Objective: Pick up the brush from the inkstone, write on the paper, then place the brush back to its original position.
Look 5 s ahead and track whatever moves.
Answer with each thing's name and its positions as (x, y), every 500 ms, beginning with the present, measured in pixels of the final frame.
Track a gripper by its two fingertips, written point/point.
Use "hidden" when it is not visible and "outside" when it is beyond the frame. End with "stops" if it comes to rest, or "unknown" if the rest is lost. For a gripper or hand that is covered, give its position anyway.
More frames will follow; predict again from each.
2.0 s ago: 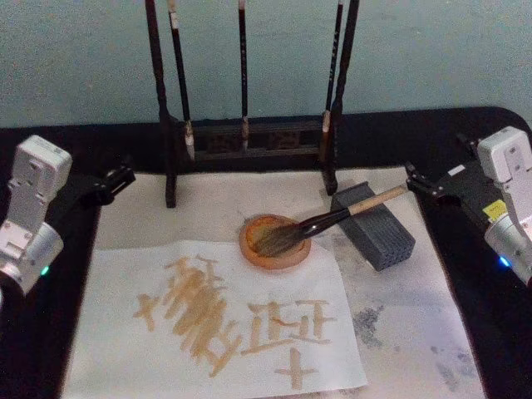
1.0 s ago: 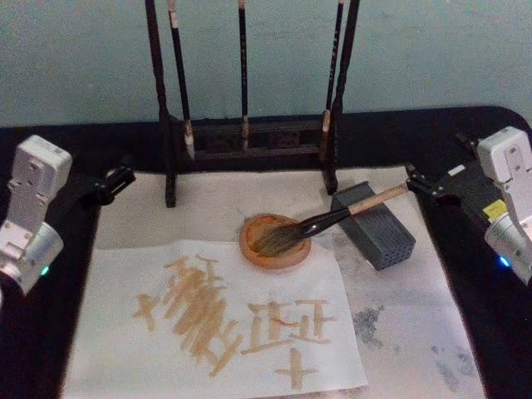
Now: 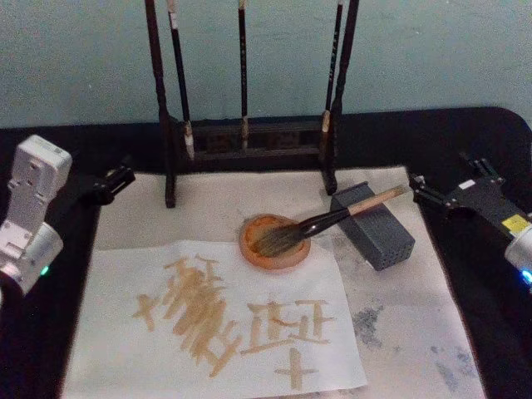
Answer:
robot's right gripper: (414, 181)/(459, 160) (420, 197)/(460, 184) (428, 194)/(455, 196) (440, 184)/(451, 198) (445, 181)/(449, 200) (446, 185)/(448, 207) (441, 176)/(440, 201) (434, 175)/(432, 202) (424, 174)/(423, 201) (421, 173)/(421, 200) (421, 175)/(420, 197)

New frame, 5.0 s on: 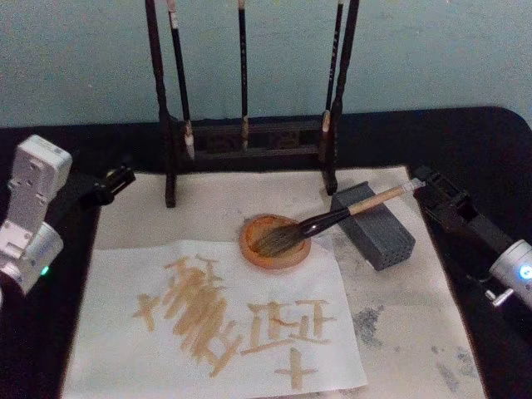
large calligraphy brush: (331, 218) (331, 218) (331, 217) (331, 217) (326, 215) (316, 208) (318, 199) (316, 210) (309, 226) (293, 241) (277, 251)
robot's right gripper: (421, 175)/(420, 197) (421, 182)/(421, 192) (422, 186)/(422, 190) (422, 186)/(422, 190) (417, 180)/(417, 184) (401, 164)/(402, 168) (407, 141)/(409, 144) (406, 136)/(408, 137) (365, 163)/(370, 160) (331, 184)/(337, 178) (316, 187)/(321, 180)

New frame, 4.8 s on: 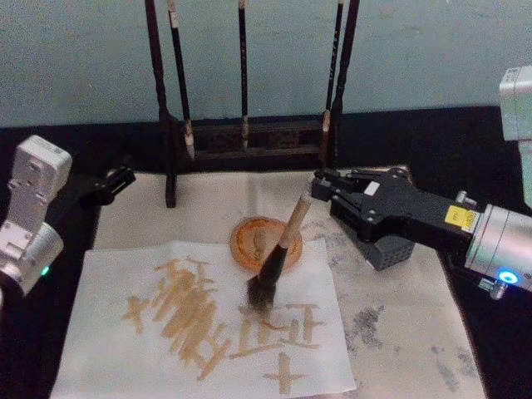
large calligraphy brush: (282, 249) (269, 254) (257, 259) (258, 267) (282, 261) (278, 260) (266, 262) (254, 264) (275, 263) (297, 262) (300, 258)
robot's right gripper: (318, 188)/(324, 181) (315, 182)/(321, 175) (301, 190)/(306, 184) (304, 203)/(309, 197) (340, 199)/(345, 194) (366, 195)/(371, 190) (355, 183)/(359, 177) (310, 194)/(315, 188) (316, 201)/(321, 196) (355, 199)/(359, 194) (375, 188)/(379, 183)

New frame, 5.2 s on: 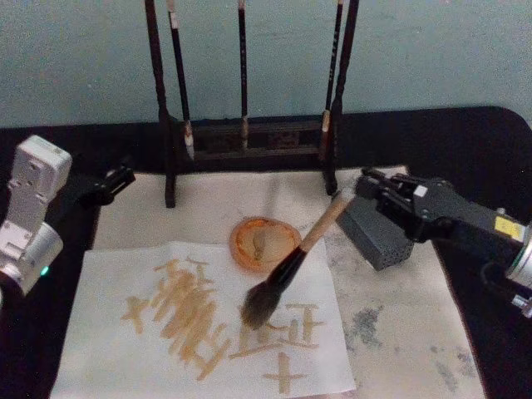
large calligraphy brush: (297, 256) (267, 271) (287, 264) (308, 257) (309, 229) (315, 192) (320, 181) (324, 186) (328, 192) (329, 197) (331, 201)
robot's right gripper: (365, 186)/(369, 181) (328, 199)/(332, 193) (338, 200)/(342, 195) (372, 194)/(376, 190) (383, 160)/(387, 156) (392, 121)/(395, 121) (409, 120)/(411, 122) (411, 129)/(413, 132) (413, 140)/(414, 144) (412, 149)/(414, 152) (413, 159)/(414, 163)

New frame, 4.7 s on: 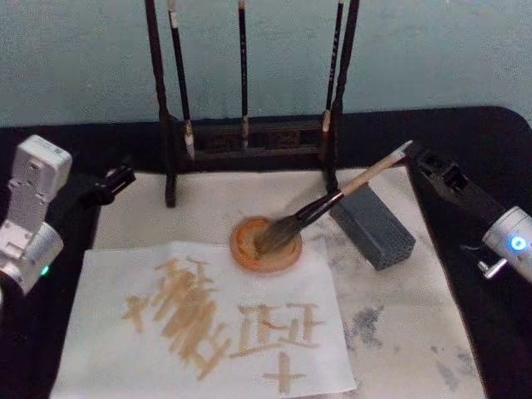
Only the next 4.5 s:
robot's right gripper: (412, 152)/(413, 156) (416, 162)/(417, 166) (422, 170)/(423, 174) (422, 170)/(423, 175) (420, 167)/(426, 182) (430, 173)/(441, 196) (439, 180)/(455, 201) (415, 194)/(448, 194) (364, 218)/(403, 189) (355, 221)/(396, 188)

